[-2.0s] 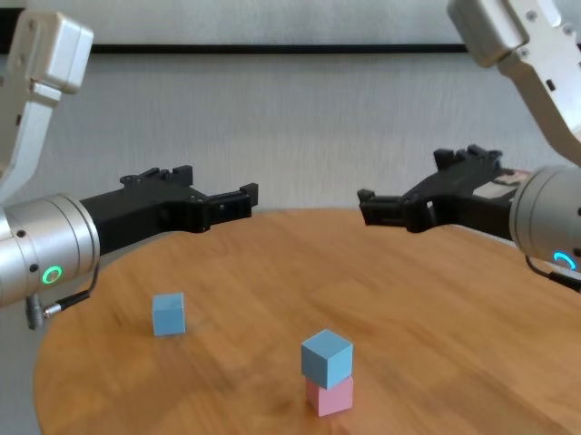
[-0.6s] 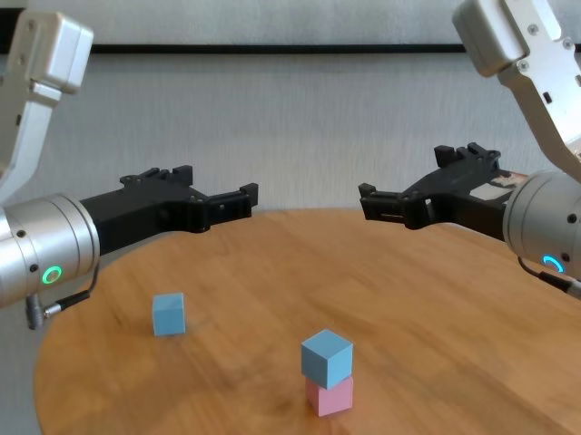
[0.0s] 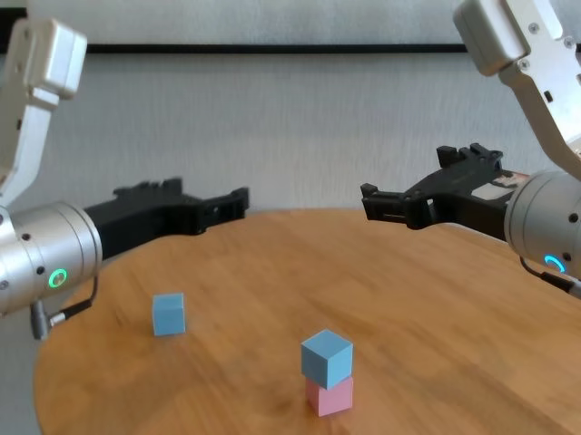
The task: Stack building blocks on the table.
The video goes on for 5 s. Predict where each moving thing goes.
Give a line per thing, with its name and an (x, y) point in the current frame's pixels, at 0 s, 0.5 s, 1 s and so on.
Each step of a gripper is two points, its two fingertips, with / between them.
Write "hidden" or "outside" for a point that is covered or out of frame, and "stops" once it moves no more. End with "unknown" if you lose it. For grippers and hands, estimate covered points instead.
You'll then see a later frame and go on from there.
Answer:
robot's left gripper: (170, 184)/(233, 192) (145, 222)/(210, 224) (135, 246)/(201, 251) (147, 263)/(214, 267) (149, 281)/(217, 282) (144, 291)/(212, 292) (143, 302)/(211, 302) (142, 308)/(209, 308) (145, 315)/(211, 313) (150, 321)/(215, 318) (148, 320)/(212, 318)

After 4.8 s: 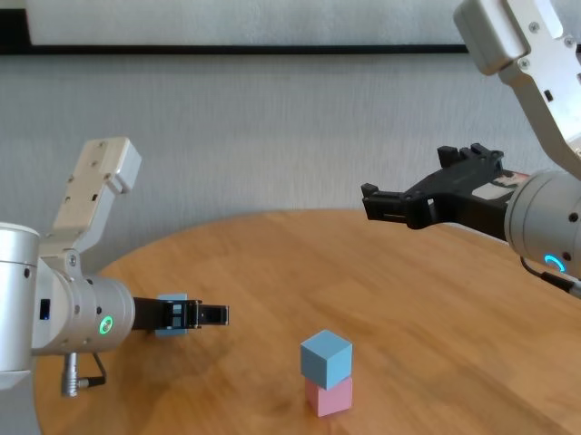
light blue cube: (172, 314) (172, 314) (174, 314) (183, 314) (183, 314) (184, 312) (194, 308) (196, 294) (209, 280) (260, 281) (282, 296)
robot's left gripper: (149, 321)/(213, 318) (150, 319)/(209, 317) (158, 319)/(200, 317) (165, 318)/(193, 317) (166, 318)/(192, 317) (165, 314)/(191, 314) (174, 303)/(201, 306) (182, 285)/(209, 293) (199, 273)/(224, 282) (243, 277)/(267, 288) (274, 285)/(298, 298)

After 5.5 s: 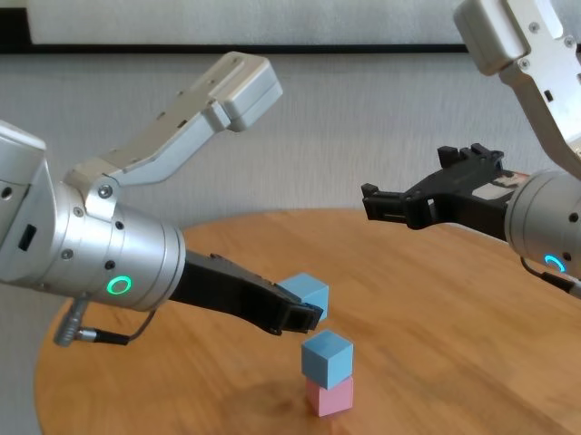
light blue cube: (302, 300) (321, 308) (333, 323) (334, 323) (334, 323) (333, 328) stops
robot's left gripper: (293, 292)/(316, 306) (309, 302)/(333, 317) (318, 313)/(343, 328) (319, 315)/(343, 331) (319, 314)/(343, 330) (318, 317)/(342, 333) (317, 318)/(341, 334) (316, 316)/(344, 335) (310, 302)/(355, 331) (307, 260)/(367, 296) (270, 193)/(337, 222)

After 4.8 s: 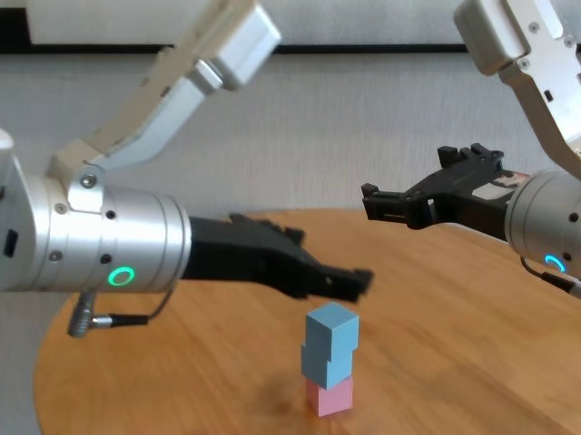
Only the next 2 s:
robot's left gripper: (292, 221)/(357, 255) (219, 160)/(291, 179) (145, 144)/(222, 152) (111, 150)/(190, 155) (106, 155)/(186, 159)
robot's right gripper: (361, 190)/(430, 158) (354, 186)/(424, 155) (329, 175)/(402, 148) (319, 178)/(393, 153) (320, 180)/(394, 155)

